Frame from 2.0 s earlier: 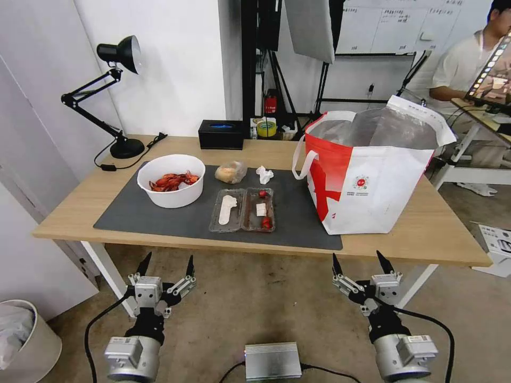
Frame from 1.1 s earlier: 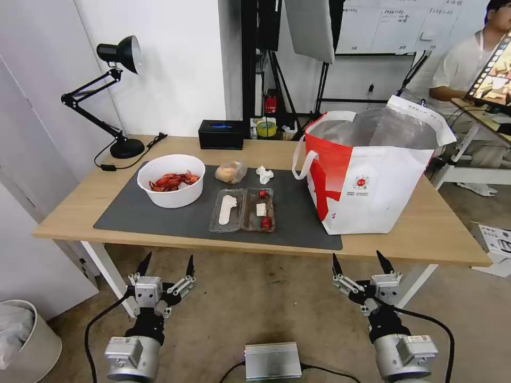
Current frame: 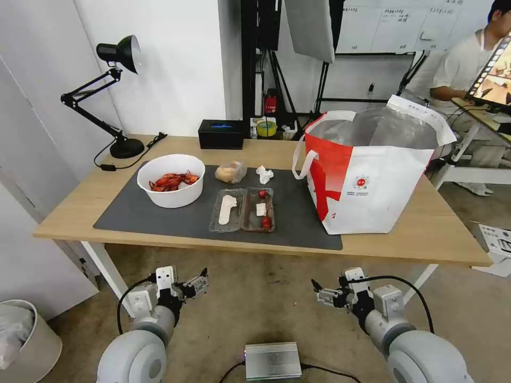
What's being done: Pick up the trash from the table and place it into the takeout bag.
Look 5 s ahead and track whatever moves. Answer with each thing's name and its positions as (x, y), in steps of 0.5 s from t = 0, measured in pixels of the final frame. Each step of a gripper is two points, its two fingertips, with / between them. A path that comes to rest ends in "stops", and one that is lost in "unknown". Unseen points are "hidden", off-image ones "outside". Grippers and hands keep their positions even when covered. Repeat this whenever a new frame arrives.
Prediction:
robot's left gripper: (172, 275)/(207, 269) (167, 239)/(199, 226) (171, 244)/(202, 231) (181, 247)/(210, 232) (212, 245)/(230, 223) (224, 245)/(239, 222) (224, 241)/(238, 217) (233, 235)/(247, 212) stops
robot's right gripper: (347, 272)/(313, 282) (341, 250)/(307, 259) (338, 227)/(303, 236) (337, 227)/(303, 236) (340, 226)/(306, 235) (340, 225)/(306, 234) (335, 223)/(302, 233) stops

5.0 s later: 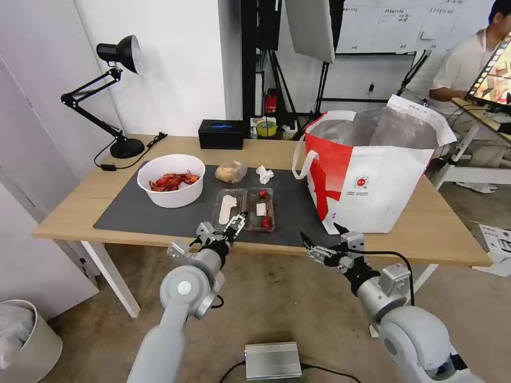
clear plastic clamshell box: (243, 211) (243, 210) (243, 207) (244, 206) (257, 206) stops
robot's left gripper: (233, 235)/(247, 212) (228, 232)/(241, 208) (224, 223)/(236, 198) (224, 219)/(236, 195) (235, 217)/(246, 192) (235, 212)/(247, 188) (234, 184)/(255, 189) (253, 195)/(258, 198) (263, 204)/(263, 204) (260, 212)/(260, 213) (260, 215)/(260, 215)
robot's right gripper: (335, 226)/(302, 234) (334, 228)/(301, 236) (330, 230)/(297, 238) (330, 230)/(297, 238) (329, 232)/(296, 241) (330, 230)/(296, 239) (340, 227)/(306, 234) (342, 225)/(308, 231) (343, 221)/(311, 223) (328, 221)/(302, 216) (316, 209)/(299, 193)

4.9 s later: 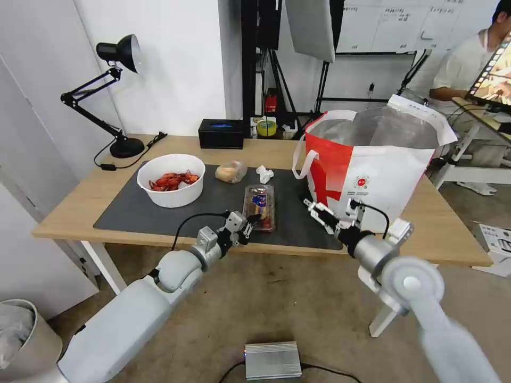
robot's right gripper: (318, 212)/(299, 200) (304, 204)/(288, 185) (293, 208)/(276, 189) (284, 204)/(267, 186) (281, 205)/(262, 188) (274, 205)/(255, 188) (271, 204)/(251, 188) (268, 204)/(247, 188) (265, 204)/(246, 190) (261, 203)/(253, 197) (258, 201)/(258, 200)

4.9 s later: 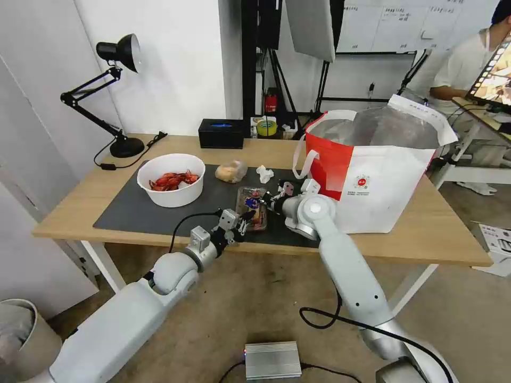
clear plastic clamshell box: (252, 209) (252, 209) (251, 208) (254, 201) (261, 176) (307, 132) (348, 107) (372, 120) (369, 135) (366, 139) hidden
robot's left gripper: (255, 212)/(255, 212) (249, 207)/(249, 207) (227, 206)/(227, 206) (199, 201)/(216, 207) (181, 203)/(214, 212) (180, 208)/(213, 216) (186, 208)/(218, 216) (189, 206)/(221, 214) stops
robot's right gripper: (258, 201)/(258, 201) (258, 201)/(258, 201) (258, 199)/(258, 199) (260, 191)/(260, 191) (266, 161)/(266, 161) (299, 106)/(299, 106) (371, 83)/(371, 83) (387, 109)/(387, 109) (381, 121)/(381, 121) (384, 131)/(374, 121) (375, 120)/(355, 101)

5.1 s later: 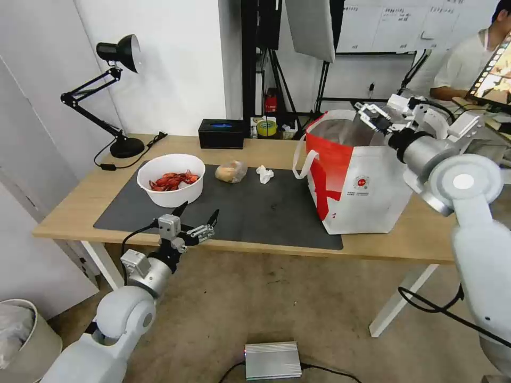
robot's left gripper: (185, 203)/(218, 211) (181, 202)/(214, 209) (175, 211)/(207, 220) (172, 219)/(204, 226) (162, 224)/(195, 230) (160, 228)/(193, 233) (155, 230)/(189, 235) (150, 233)/(185, 237) (152, 232)/(186, 237) (154, 233)/(188, 238) (157, 233)/(191, 239)
robot's right gripper: (371, 118)/(349, 102) (344, 134)/(315, 139) (321, 204)/(292, 214) (322, 221)/(291, 228) (321, 227)/(290, 232) (321, 228)/(289, 233) (286, 205)/(257, 211) (268, 176)/(239, 181) (273, 172)/(245, 175) (281, 166)/(253, 169) (284, 169)/(258, 171)

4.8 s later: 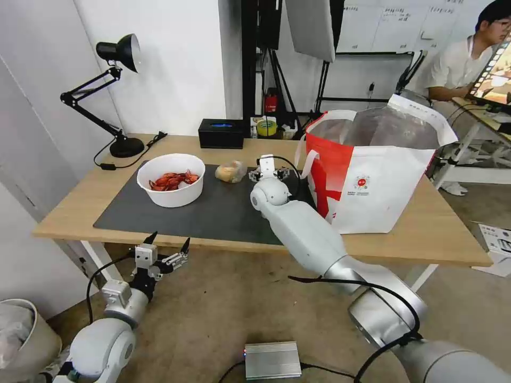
crumpled white tissue: hidden hidden (264, 175) (265, 174) (264, 171) (260, 173) (277, 160) (332, 106) (364, 109) (368, 120) hidden
robot's right gripper: (283, 167)/(257, 170) (285, 171)/(259, 173) (281, 172)/(258, 173) (277, 177)/(267, 177) (272, 175)/(272, 175) (267, 180)/(267, 180) (268, 173)/(268, 173) (332, 110)/(331, 110) (375, 120)/(374, 120) (379, 132)/(372, 131) (391, 129)/(363, 125)

